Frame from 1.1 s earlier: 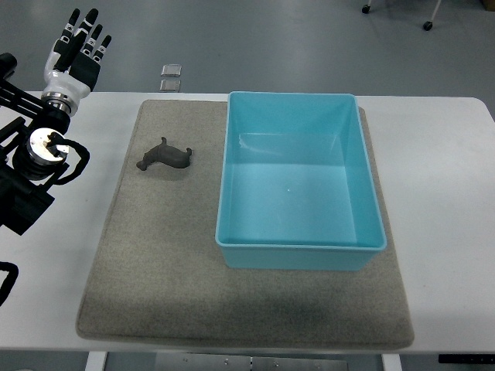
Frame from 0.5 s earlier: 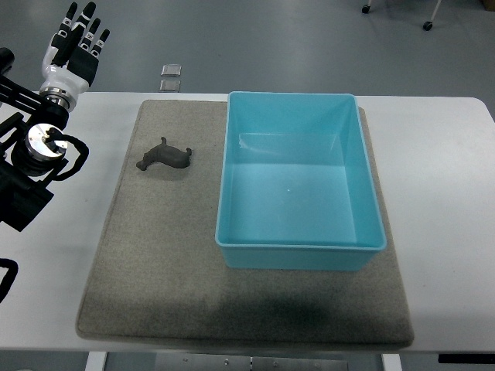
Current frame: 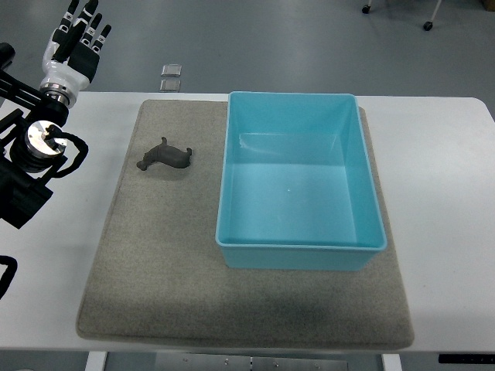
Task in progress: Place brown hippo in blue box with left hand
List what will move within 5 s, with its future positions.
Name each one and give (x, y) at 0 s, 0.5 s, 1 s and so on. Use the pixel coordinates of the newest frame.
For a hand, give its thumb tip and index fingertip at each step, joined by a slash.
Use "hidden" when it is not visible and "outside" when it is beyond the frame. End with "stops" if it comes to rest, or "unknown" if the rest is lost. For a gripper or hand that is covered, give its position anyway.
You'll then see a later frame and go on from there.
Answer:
black and white robot hand: (94, 0)/(77, 0) (121, 12)/(97, 0) (124, 12)/(99, 0) (146, 33)/(124, 0) (159, 92)/(160, 38) (163, 131)/(178, 72) (161, 157)/(185, 104) (160, 174)/(189, 129) (163, 168)/(185, 140) (165, 164)/(180, 148) (166, 164)/(179, 148)

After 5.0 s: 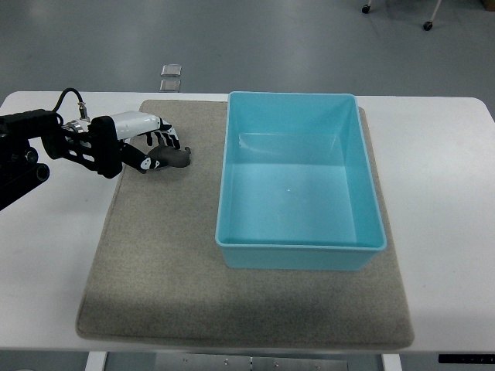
brown toy hippo: (166, 156) (167, 102) (251, 91) (300, 176) (298, 189) (297, 202) stops
black and white robot hand: (166, 164)/(179, 148) (166, 110)/(179, 93) (248, 100)/(266, 80) (295, 184)/(316, 171) (287, 197)/(324, 168) (279, 209)/(332, 166) (277, 88)/(282, 38) (200, 8)/(163, 0) (134, 1)/(94, 0) (104, 6)/(70, 0) (91, 13)/(63, 4)

